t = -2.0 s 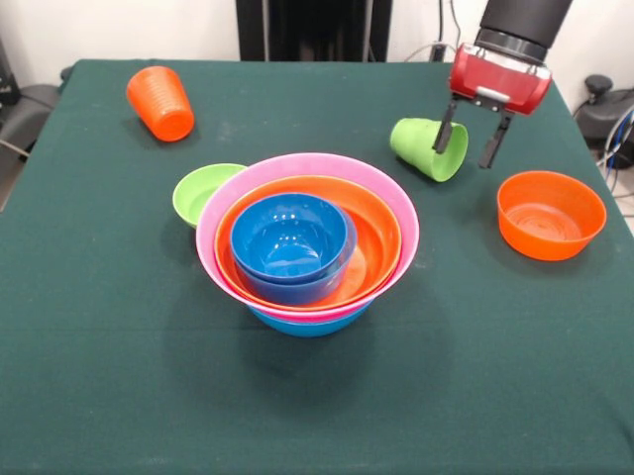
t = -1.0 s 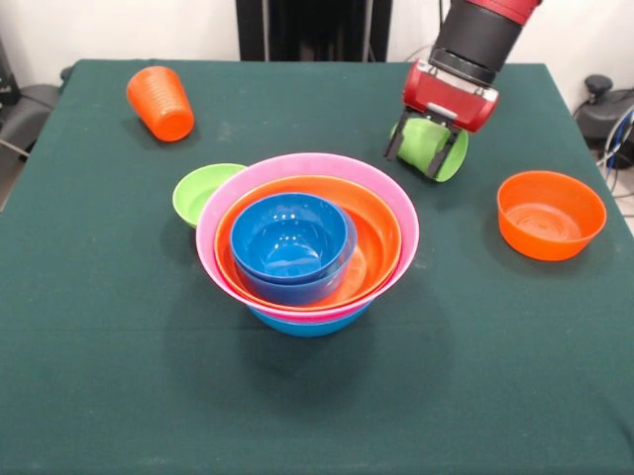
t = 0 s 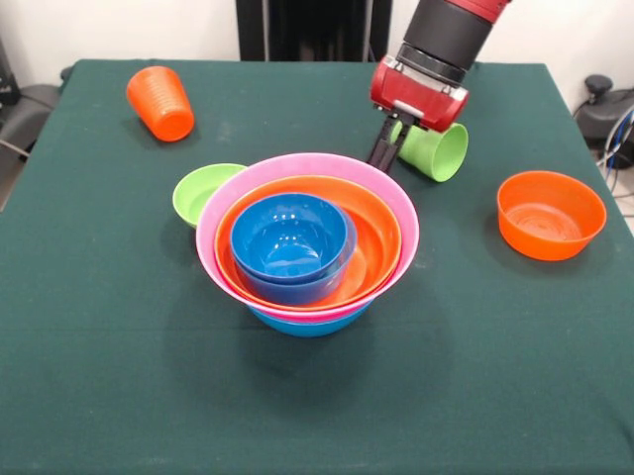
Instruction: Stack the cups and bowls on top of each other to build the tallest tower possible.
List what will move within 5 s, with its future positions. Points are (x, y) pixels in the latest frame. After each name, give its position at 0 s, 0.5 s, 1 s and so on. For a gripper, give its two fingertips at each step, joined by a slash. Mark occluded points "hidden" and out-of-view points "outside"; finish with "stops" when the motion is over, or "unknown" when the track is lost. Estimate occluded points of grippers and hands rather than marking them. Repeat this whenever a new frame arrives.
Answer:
gripper: (381, 168)/(381, 168) (388, 169)/(379, 165) (399, 175)/(368, 159) (401, 172)/(369, 157) (421, 164)/(388, 150) (441, 153)/(410, 139) (453, 145)/(422, 131) (452, 146)/(421, 132) (453, 148)/(423, 133) (475, 145)/(444, 131) (491, 138)/(460, 125)

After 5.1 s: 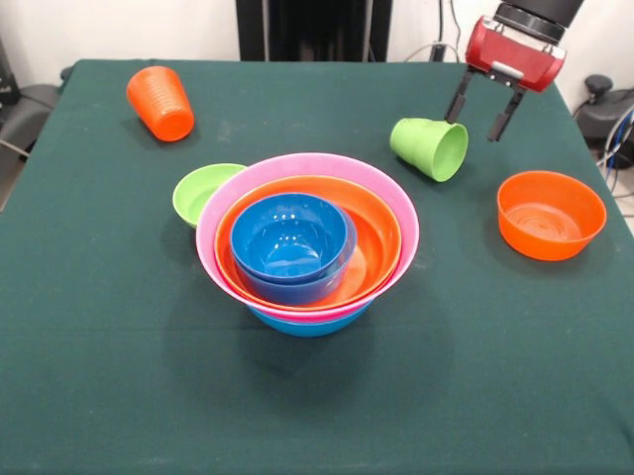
gripper: (490, 138)/(458, 124) (473, 133)/(441, 118) (463, 128)/(431, 112) (444, 140)/(414, 124) (430, 165)/(399, 150) (434, 185)/(402, 173) (469, 169)/(437, 158) (502, 134)/(470, 123) (503, 124)/(469, 112) (482, 120)/(449, 106) (471, 99)/(438, 86)

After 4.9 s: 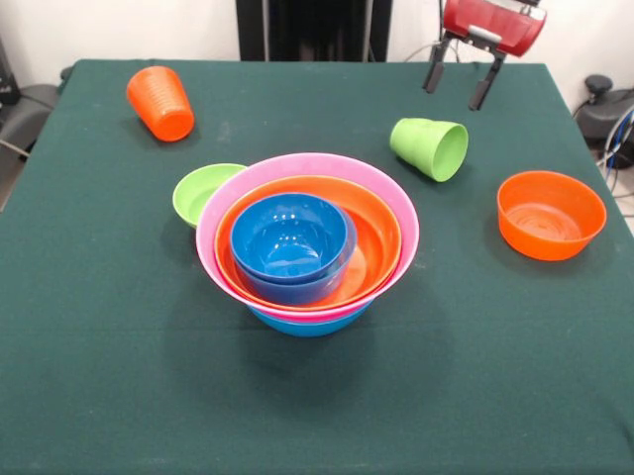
gripper: (472, 106)/(439, 93) (467, 87)/(434, 73) (463, 87)/(430, 74) (466, 114)/(433, 103) (457, 145)/(423, 137) (435, 158)/(402, 152) (433, 159)/(401, 155) (436, 159)/(418, 157) (429, 158)/(429, 158) (431, 158)/(431, 158) (452, 159)/(419, 155)

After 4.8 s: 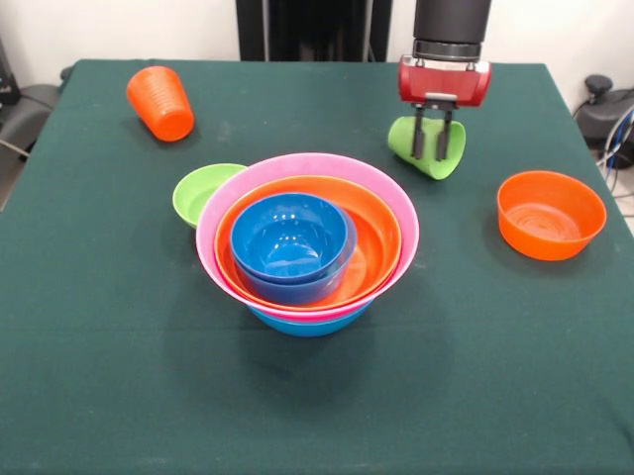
green plastic cup: (428, 146) (428, 146) (428, 146) (428, 146) (428, 146) (422, 141) (417, 136) (418, 135) (429, 126) (431, 76) (411, 38)
gripper: (442, 158)/(425, 157) (455, 158)/(421, 155) (456, 155)/(423, 152) (468, 146)/(435, 141) (457, 147)/(424, 140) (440, 147)/(408, 140) (406, 141)/(406, 141) (396, 139)/(395, 139) (405, 132)/(405, 132) (402, 71)/(402, 71) (374, 39)/(374, 39)

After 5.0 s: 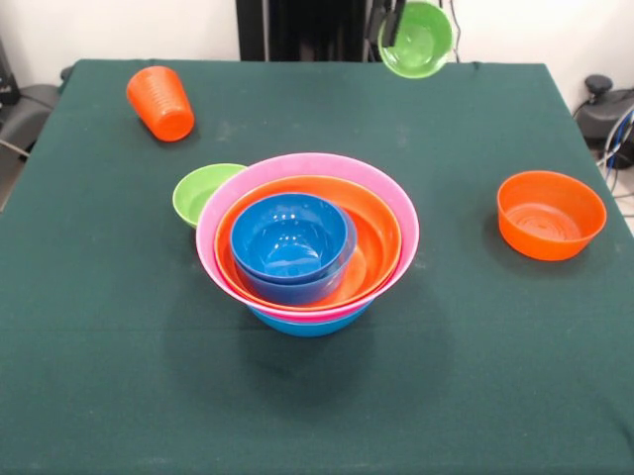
green plastic cup: (415, 40) (370, 25) (338, 17) (335, 32) (347, 58) (389, 33) (422, 7) (426, 0) (408, 24) (394, 85) (389, 147)
gripper: (374, 39)/(374, 39) (315, 21)/(315, 21) (293, 15)/(293, 15) (293, 37)/(293, 37) (303, 61)/(303, 61) outside outside outside outside (339, 40)/(339, 40) (352, 122)/(352, 122)

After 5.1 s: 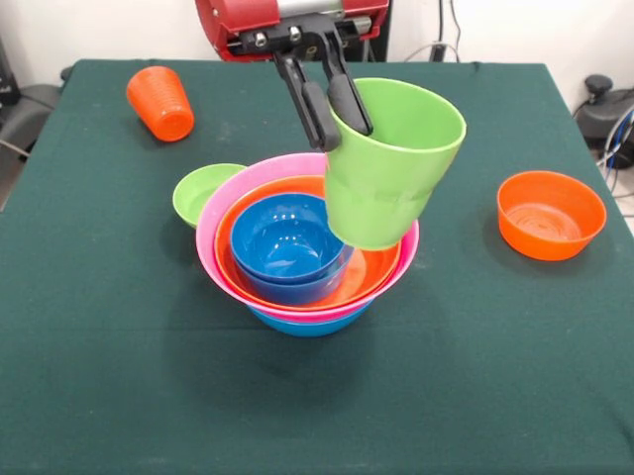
green plastic cup: (390, 159) (399, 160) (357, 147) (316, 155) (297, 171) (316, 175) (352, 174) (367, 177) (335, 178) (291, 178) (285, 181)
gripper: (352, 122)/(352, 122) (364, 131)/(364, 131) (328, 108)/(328, 108) (259, 125)/(259, 125) (249, 170)/(249, 170) (266, 184)/(266, 184) (308, 186)/(308, 186) (337, 189)/(337, 189) (314, 190)/(314, 190) (252, 186)/(252, 186) (246, 189)/(246, 189)

